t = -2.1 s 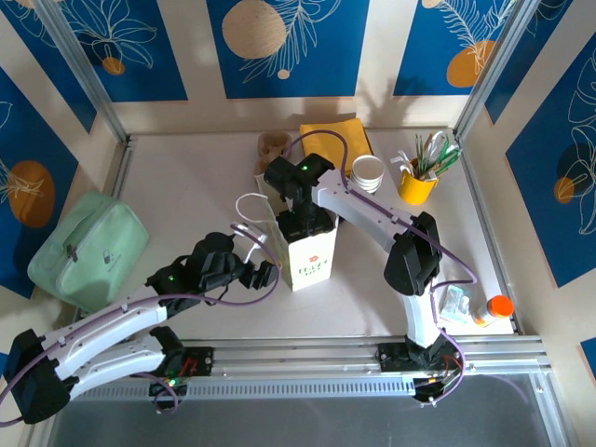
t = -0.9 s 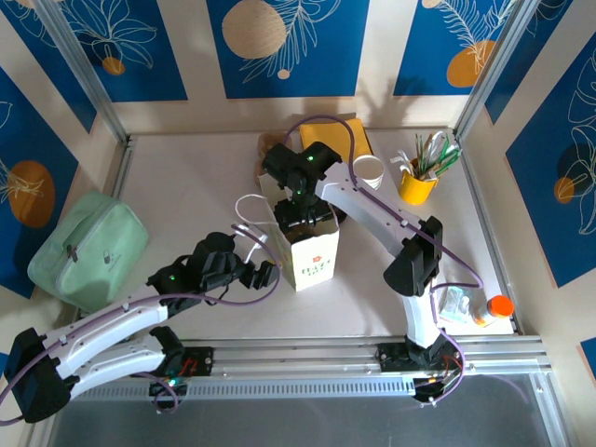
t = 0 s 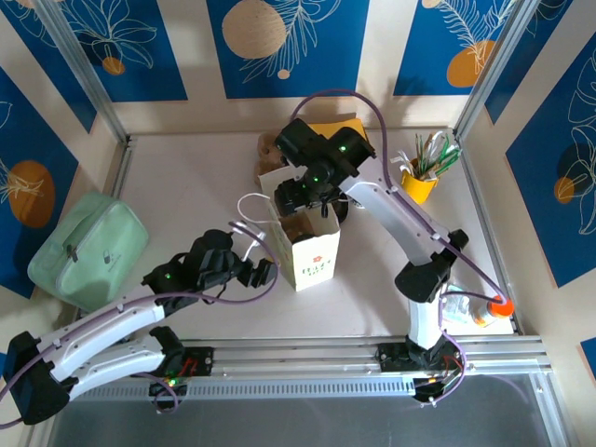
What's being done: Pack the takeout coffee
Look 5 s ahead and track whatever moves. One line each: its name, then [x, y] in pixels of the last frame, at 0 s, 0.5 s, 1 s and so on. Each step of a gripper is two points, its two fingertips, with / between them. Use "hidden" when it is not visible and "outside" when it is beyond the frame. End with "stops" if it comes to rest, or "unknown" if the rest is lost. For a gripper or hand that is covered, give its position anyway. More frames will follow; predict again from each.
robot's left gripper: [253, 243]/[276, 260] [259, 237]/[281, 258] [256, 217]/[278, 226] [254, 211]/[279, 212] [264, 211]/[284, 212] [263, 205]/[274, 205] [259, 201]/[268, 201] [259, 197]/[272, 197] [250, 189]/[265, 190] [246, 195]/[262, 195] [245, 195]/[261, 195]
robot's right gripper: [289, 209]/[315, 199] [306, 188]/[335, 180] [342, 179]/[372, 178] [358, 180]/[387, 184] [367, 177]/[396, 182] [382, 173]/[411, 182] [409, 167]/[437, 179] [414, 167]/[438, 177] [404, 155]/[427, 161] [406, 160]/[421, 162] [412, 162]/[418, 163]

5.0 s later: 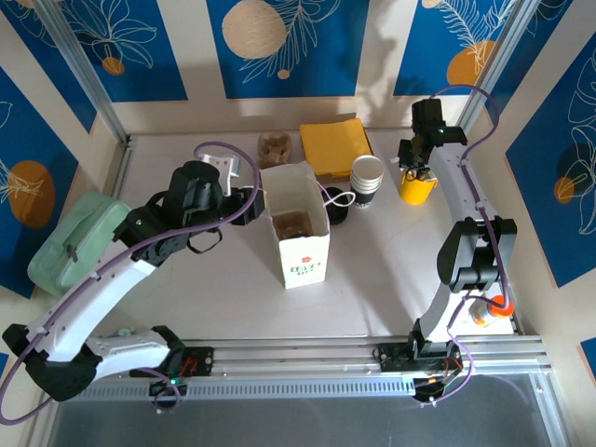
brown wrapped straw: [412, 170] [413, 167] [390, 165] [367, 164] [340, 169] [309, 191] [294, 198] [291, 207] [295, 226] stops
robot's left gripper: [245, 195]/[261, 195] [244, 195]/[260, 195] [240, 198]/[256, 198] [237, 200]/[253, 200] [231, 203]/[247, 203] [231, 205]/[247, 205] [232, 207]/[248, 207] [232, 208]/[248, 208] [242, 212]/[257, 212] [262, 209]/[278, 209] [267, 205]/[281, 205]
robot's right gripper: [412, 162]/[418, 163] [422, 157]/[422, 157] [437, 144]/[437, 144] [420, 139]/[420, 139] [371, 158]/[371, 158] [325, 175]/[325, 175] [305, 180]/[305, 180] [295, 181]/[295, 181] [282, 181]/[295, 177] [314, 154]/[333, 151] [321, 125]/[340, 124]

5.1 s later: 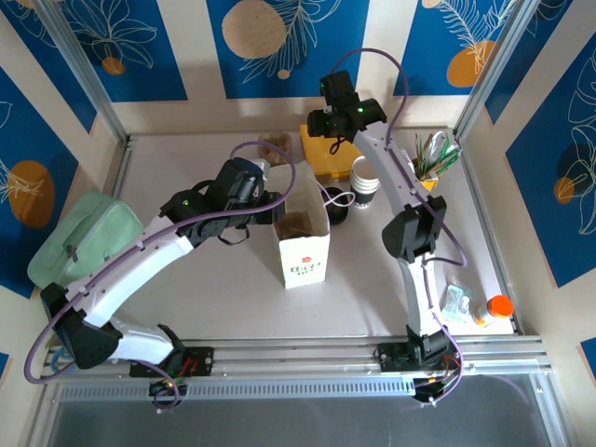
yellow napkin: [335, 145] [335, 145] [335, 145] [335, 145] [335, 145] [335, 145] [335, 145] [334, 142] [336, 119] [337, 90] [327, 99]
robot's left gripper: [267, 205]/[281, 205] [265, 201]/[279, 201] [262, 200]/[276, 200] [262, 200]/[276, 201] [260, 201]/[274, 201] [260, 201]/[274, 201] [260, 201]/[274, 201] [260, 201]/[274, 201] [257, 200]/[272, 201] [235, 199]/[254, 201] [237, 205]/[255, 207]
robot's right gripper: [318, 126]/[337, 125] [317, 143]/[335, 139] [318, 152]/[335, 148] [323, 154]/[341, 151] [324, 158]/[344, 154] [325, 158]/[339, 156] [330, 157]/[337, 157] [331, 151]/[335, 151] [334, 142]/[334, 142] [346, 95]/[346, 95] [329, 95]/[329, 95]

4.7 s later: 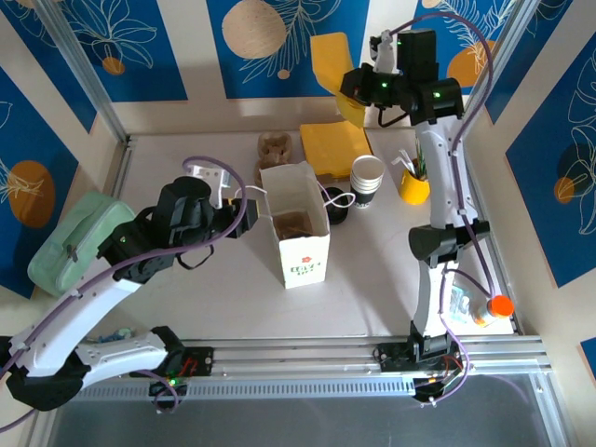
yellow napkin: [338, 78] [320, 113] [302, 148] [290, 176] [287, 192] [289, 200] [292, 205] [295, 210] [294, 214] stops
robot's right gripper: [341, 86]/[342, 86] [315, 106]/[315, 106] [295, 155]/[295, 155] [290, 180]/[290, 180] [287, 197]/[287, 197] [291, 210]/[291, 210] [294, 216]/[294, 216] [298, 220]/[300, 220] [291, 211]/[300, 210] [284, 208]/[293, 207] [276, 207]/[285, 205]

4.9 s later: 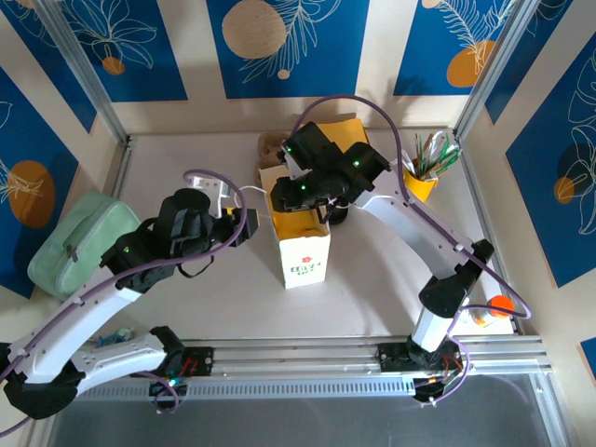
robot's right gripper: [278, 204]/[287, 203] [276, 219]/[284, 218] [277, 195]/[285, 193] [306, 134]/[321, 133] [316, 129]/[339, 125] [319, 139]/[342, 135] [324, 146]/[346, 142] [327, 152]/[349, 149] [327, 157]/[349, 154] [328, 159]/[347, 157] [330, 159]/[340, 158]

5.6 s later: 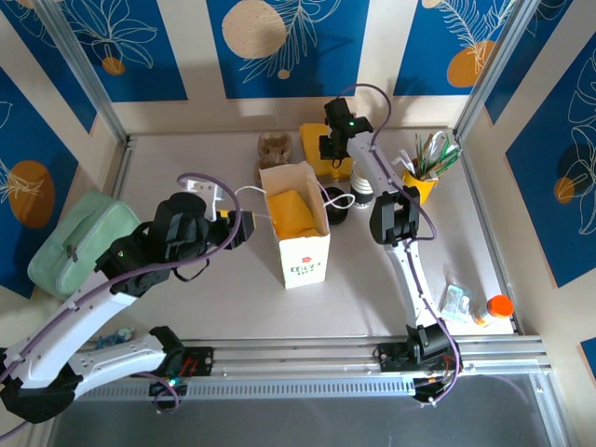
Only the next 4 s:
yellow napkin: [333, 147] [332, 133] [327, 112] [309, 143] [292, 173] [281, 197] [284, 203] [292, 211] [294, 215]
robot's right gripper: [330, 154]/[332, 154] [331, 135]/[332, 135] [332, 116]/[332, 116] [324, 134]/[324, 134] [298, 176]/[298, 176] [293, 195]/[293, 195] [297, 209]/[297, 209] [307, 218]/[307, 218] [305, 223]/[305, 223]

